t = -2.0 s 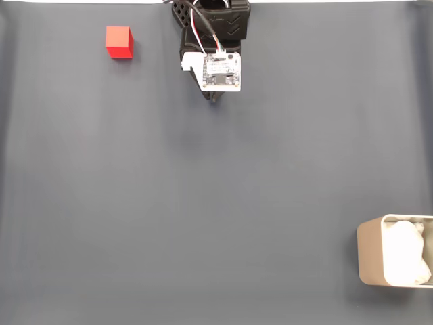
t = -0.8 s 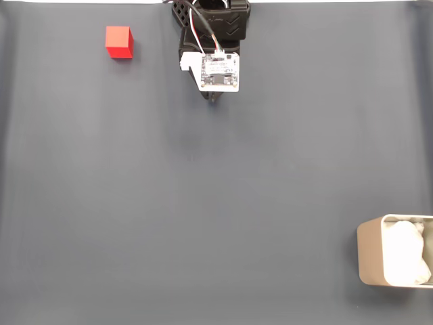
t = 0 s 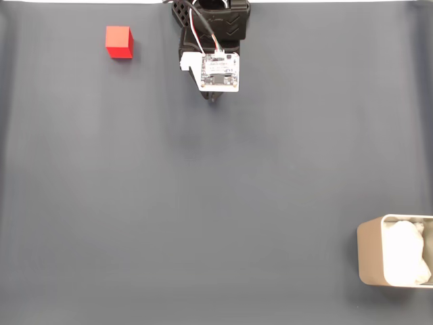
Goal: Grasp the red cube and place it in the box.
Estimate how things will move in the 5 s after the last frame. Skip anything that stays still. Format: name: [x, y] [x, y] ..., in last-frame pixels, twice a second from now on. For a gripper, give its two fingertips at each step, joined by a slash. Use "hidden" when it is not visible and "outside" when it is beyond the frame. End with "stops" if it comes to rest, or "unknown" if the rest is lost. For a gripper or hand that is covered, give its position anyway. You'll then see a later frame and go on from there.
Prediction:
black robot gripper: [207, 99]/[213, 102] [207, 106]/[215, 108] [215, 103]/[224, 104] [218, 108]/[228, 108] [204, 108]/[214, 109] [171, 102]/[179, 105] [129, 81]/[136, 87] [102, 48]/[106, 53] [96, 25]/[97, 30] [94, 5]/[94, 9] [97, 0]/[96, 4]

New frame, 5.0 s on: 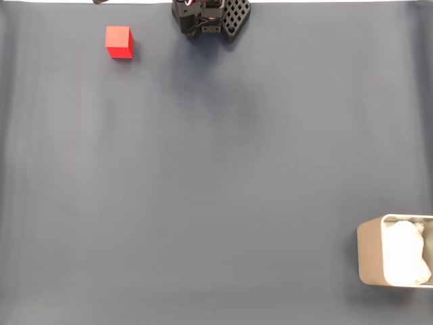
black robot gripper: [96, 0]/[95, 3] [104, 0]/[110, 22] [108, 3]/[112, 37] [110, 6]/[110, 49] [114, 12]/[109, 54] [121, 19]/[112, 54] [127, 24]/[120, 58] [132, 29]/[129, 63] [137, 34]/[137, 69] [136, 36]/[133, 69] [134, 37]/[128, 70]

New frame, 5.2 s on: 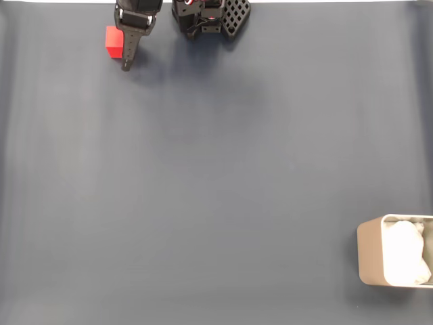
red cube: [120, 42] [120, 46] [120, 47] [118, 48] [116, 48] [112, 51] [97, 69] [83, 87] [120, 118] [161, 145] [212, 158]
black robot gripper: [133, 37]/[125, 70] [126, 40]/[116, 72] [123, 41]/[114, 66] [122, 40]/[114, 60] [120, 40]/[112, 59] [115, 42]/[109, 63] [96, 57]/[99, 81] [76, 72]/[88, 100] [110, 104]/[133, 128] [146, 134]/[179, 151] [195, 152]/[233, 160]

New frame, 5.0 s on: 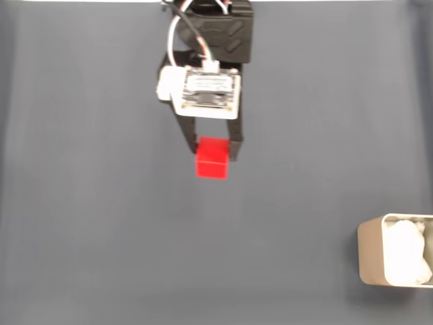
red cube: [212, 158] [265, 165] [312, 175] [345, 188] [368, 205] [386, 220] [400, 230] [411, 238] [417, 243] [419, 245] [420, 246]
black robot gripper: [195, 152]/[233, 160] [248, 164]/[286, 163] [295, 178]/[331, 170] [330, 193]/[364, 181] [354, 211]/[387, 196] [373, 227]/[404, 211] [388, 237]/[419, 221] [400, 245]/[429, 228] [406, 250]/[432, 233] [409, 252]/[432, 235] [410, 253]/[432, 236]

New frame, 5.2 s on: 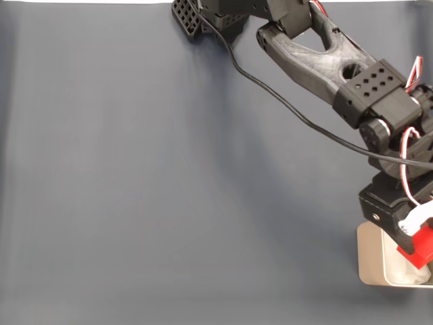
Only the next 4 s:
red cube: [421, 246] [421, 245] [413, 249] [405, 250] [400, 248] [396, 246] stops
black robot gripper: [411, 253]/[432, 236] [411, 252]/[432, 235] [412, 252]/[432, 231] [413, 253]/[432, 234] [414, 255]/[430, 242] [387, 237]/[401, 230] [319, 190]/[330, 186] [251, 143]/[260, 143] [210, 114]/[217, 116]

